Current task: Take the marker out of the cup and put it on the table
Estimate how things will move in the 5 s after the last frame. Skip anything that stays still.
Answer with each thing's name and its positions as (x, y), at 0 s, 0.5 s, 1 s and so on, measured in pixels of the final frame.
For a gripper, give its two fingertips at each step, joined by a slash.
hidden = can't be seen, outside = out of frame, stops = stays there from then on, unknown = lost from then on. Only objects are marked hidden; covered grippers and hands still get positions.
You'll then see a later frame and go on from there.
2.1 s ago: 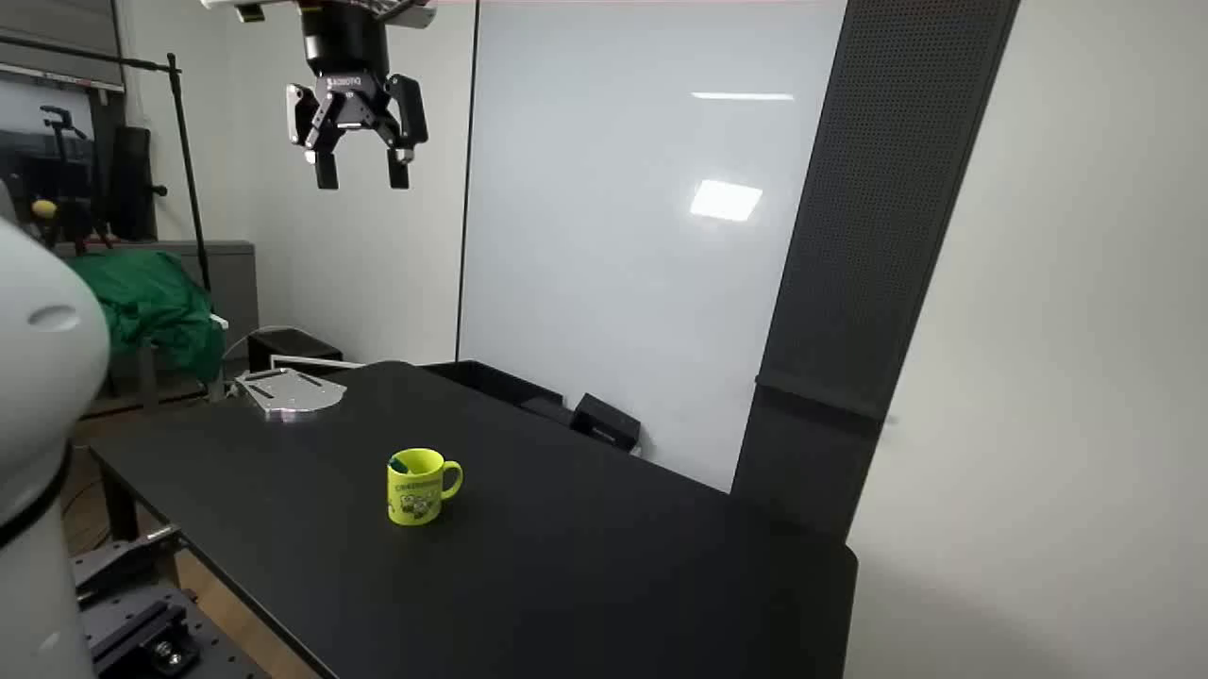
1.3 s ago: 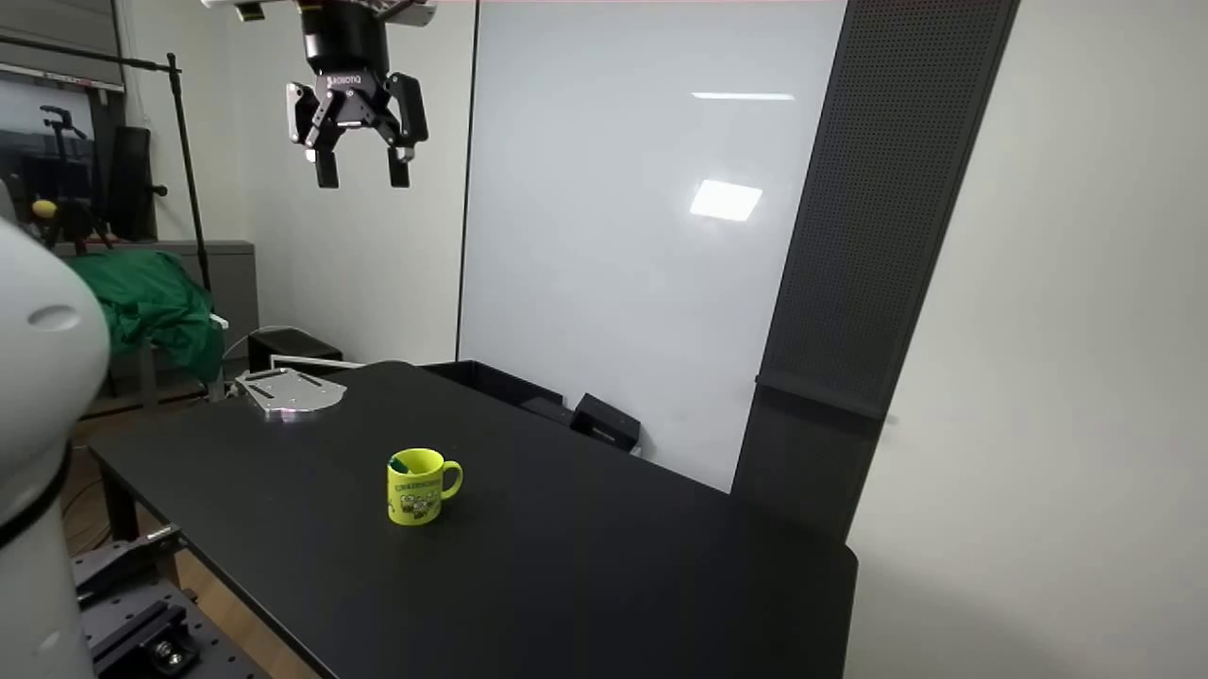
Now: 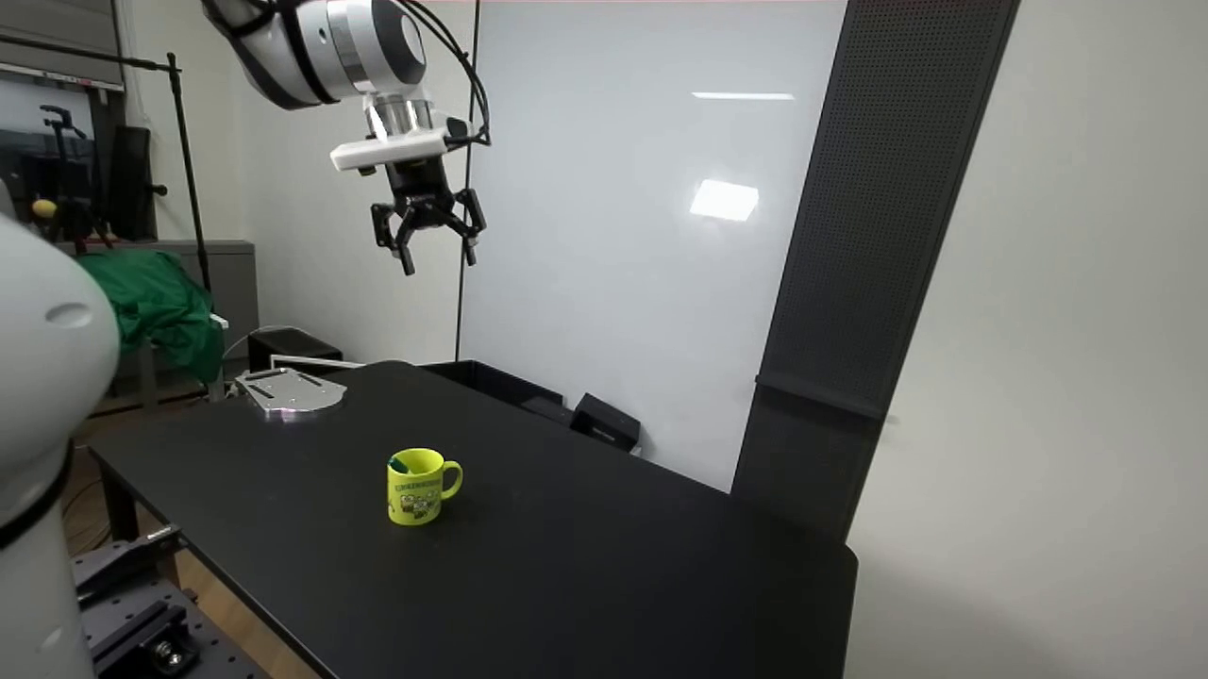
gripper: (470, 263)/(413, 272) (432, 302)/(375, 311) (418, 343)/(360, 351) (419, 349)/(360, 356) (408, 365)/(348, 375) (408, 394)/(349, 414) (416, 410)/(361, 431) (422, 426)/(368, 448) (424, 439)/(369, 460) stops

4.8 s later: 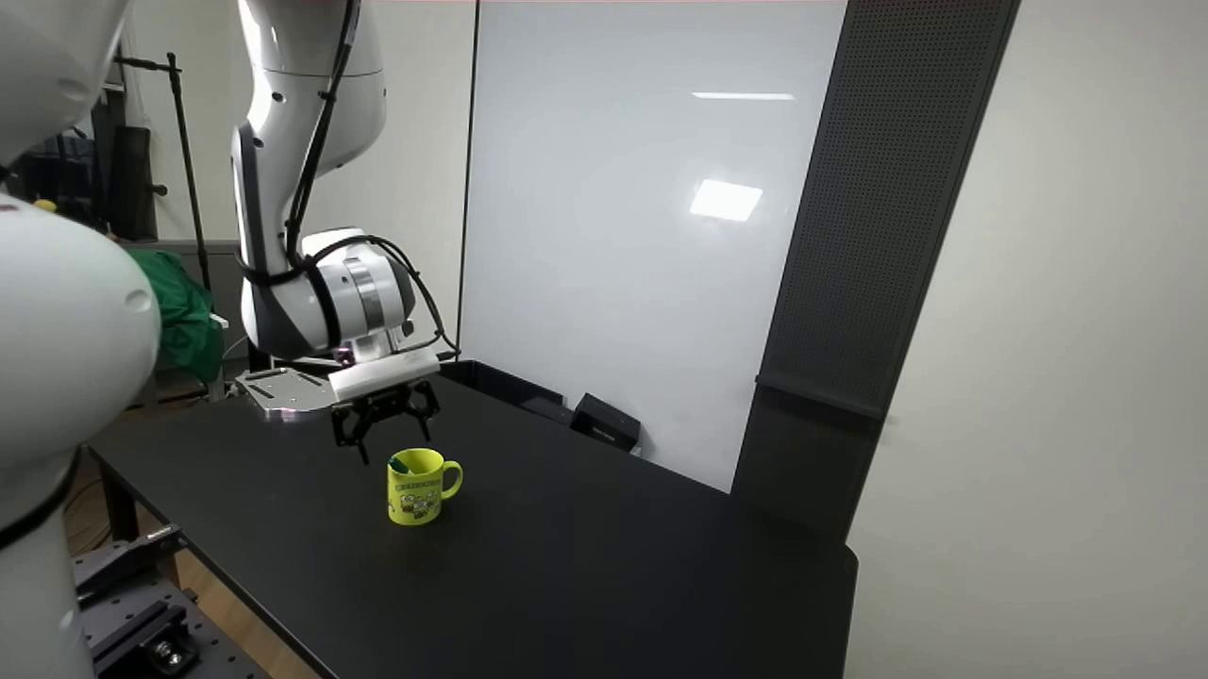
green marker: (411, 485) (411, 485) (411, 485) (411, 485) (411, 485) (411, 485) (412, 485) (413, 485) (419, 475) (430, 429) (453, 397)
gripper: (424, 437)/(369, 458) (423, 439)/(368, 459) (423, 439)/(368, 459) (425, 438)/(370, 459) (426, 438)/(372, 459) (422, 445)/(368, 466) (408, 457)/(383, 467) (400, 458)/(391, 462) (408, 445)/(398, 449) (426, 401)/(416, 404) (450, 361)/(440, 364)

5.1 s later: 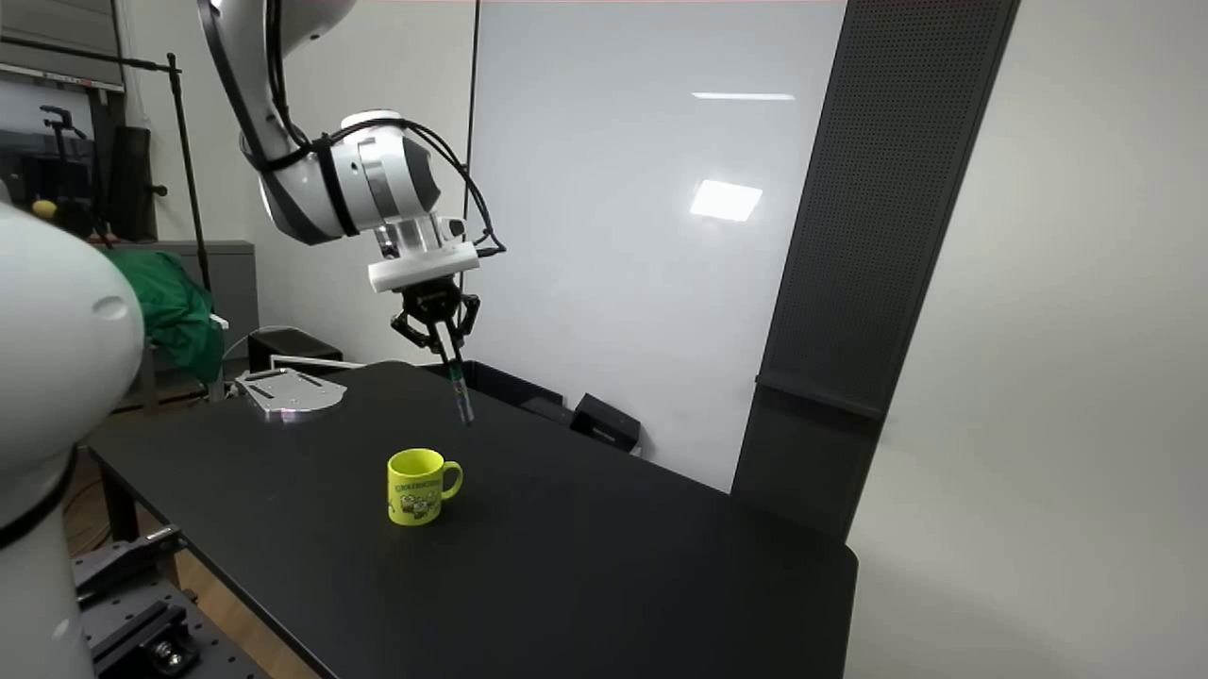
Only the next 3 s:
green marker: (460, 390) (475, 454) (472, 495) (467, 535) (461, 572) (454, 589) (449, 590)
gripper: (458, 359)/(448, 362) (481, 417)/(471, 419) (477, 510)/(465, 509) (487, 519)/(476, 517) (481, 532)/(470, 531) (471, 555)/(460, 555) (498, 488)/(459, 491)

